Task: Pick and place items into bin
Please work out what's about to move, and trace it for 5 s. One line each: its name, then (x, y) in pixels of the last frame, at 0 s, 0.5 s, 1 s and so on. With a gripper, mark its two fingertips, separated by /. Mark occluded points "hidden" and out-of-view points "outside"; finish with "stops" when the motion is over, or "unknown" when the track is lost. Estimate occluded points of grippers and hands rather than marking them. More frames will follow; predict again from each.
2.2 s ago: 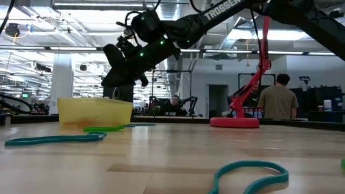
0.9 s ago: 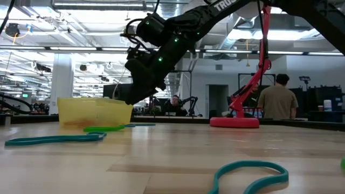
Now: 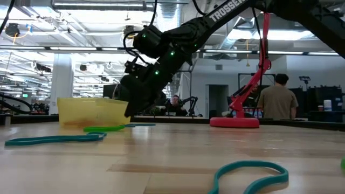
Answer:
teal rubber band: (137, 125) (137, 125) (137, 125) (135, 125) (130, 126) (125, 126) (120, 126) stops
robot's right gripper: (125, 116)/(130, 116) (120, 131)/(125, 130) (117, 136)/(118, 136) (117, 133)/(119, 133) (108, 134)/(114, 134) (101, 132)/(106, 133) (92, 127)/(98, 129) (95, 129)/(101, 129) (100, 130)/(105, 130) (94, 127)/(100, 128) (91, 125)/(98, 126)

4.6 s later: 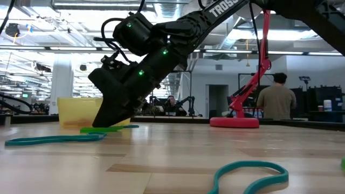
teal rubber band: (120, 127) (120, 127) (120, 127) (120, 127) (116, 114) (111, 98) (105, 73) (100, 99) (99, 113) (99, 116) (99, 119)
robot's right gripper: (94, 127)/(100, 128) (90, 126)/(97, 126) (95, 127)/(101, 127) (96, 131)/(102, 131) (96, 130)/(96, 130) (103, 67)/(103, 67) (96, 50)/(96, 50) (97, 75)/(97, 75) (94, 92)/(99, 93) (104, 88)/(109, 91) (92, 120)/(100, 118)

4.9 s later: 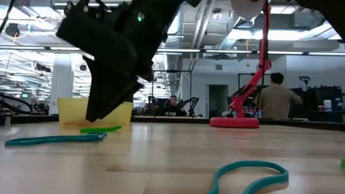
teal rubber band: (56, 139) (56, 139) (57, 139) (57, 138) (57, 138) (59, 139) (88, 125) (153, 91) (130, 86) (100, 89) (97, 113)
robot's right gripper: (91, 120)/(99, 118) (94, 143)/(104, 140) (99, 151)/(100, 151) (122, 87)/(122, 87) (94, 116)/(98, 115) (95, 141)/(105, 137) (106, 132)/(107, 132) (154, 74)/(154, 73) (124, 76)/(124, 76) (103, 79)/(105, 79) (110, 91)/(114, 91)

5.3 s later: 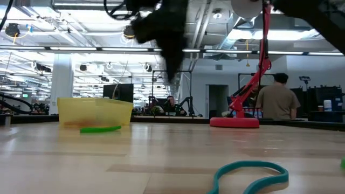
teal rubber band: (247, 180) (247, 180) (247, 180) (247, 180) (252, 182) (208, 109) (159, 85) (130, 83) (115, 90) (109, 103) (102, 117)
robot's right gripper: (164, 81)/(165, 83) (260, 66)/(243, 72) (276, 118)/(246, 116) (271, 180)/(249, 166) (242, 178)/(241, 176) (212, 67)/(212, 67) (160, 54)/(160, 54) (122, 64)/(122, 64) (107, 80)/(107, 80) (103, 83)/(106, 84) (145, 76)/(146, 78)

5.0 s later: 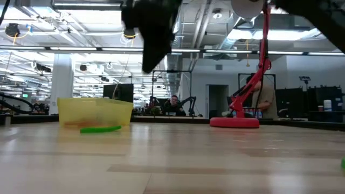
robot's left gripper: outside outside outside (154, 33)/(155, 30) (128, 106)/(130, 106) (118, 110)/(119, 110) (114, 126)/(115, 126) (113, 132)/(113, 132) (127, 118)/(127, 118) (128, 113)/(128, 113) (121, 118)/(126, 120)
robot's right gripper: (145, 76)/(146, 78) outside outside outside/(291, 1) (276, 53)/(276, 56) (261, 55)/(262, 58) (251, 58)/(253, 61) (248, 64)/(250, 67) (245, 64)/(248, 67) stops

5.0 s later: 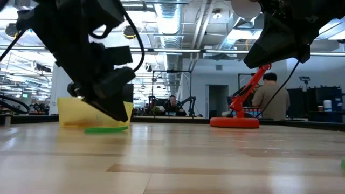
green rubber band: (107, 129) (107, 129) (110, 127) (100, 83) (97, 77) (98, 96) (100, 115) (100, 119) stops
green rubber band: (343, 164) (343, 164) (343, 164) (343, 164) (343, 164) (343, 164) (343, 164) (342, 164) (342, 162) (332, 164) (213, 99)
robot's left gripper: (121, 118)/(126, 120) (118, 129)/(123, 130) (125, 125)/(125, 125) (120, 58)/(120, 58) (97, 77)/(97, 78) (103, 90)/(107, 92) (122, 71)/(125, 73) (122, 68)/(126, 70) (122, 69)/(125, 71) (122, 70)/(125, 72) (121, 65)/(125, 66)
robot's right gripper: (245, 64)/(248, 67) (245, 64)/(248, 67) (245, 64)/(248, 67) (243, 62)/(246, 66) (243, 62)/(246, 65) (242, 60)/(245, 64) (253, 76)/(253, 81) outside outside outside (203, 93)/(203, 93)

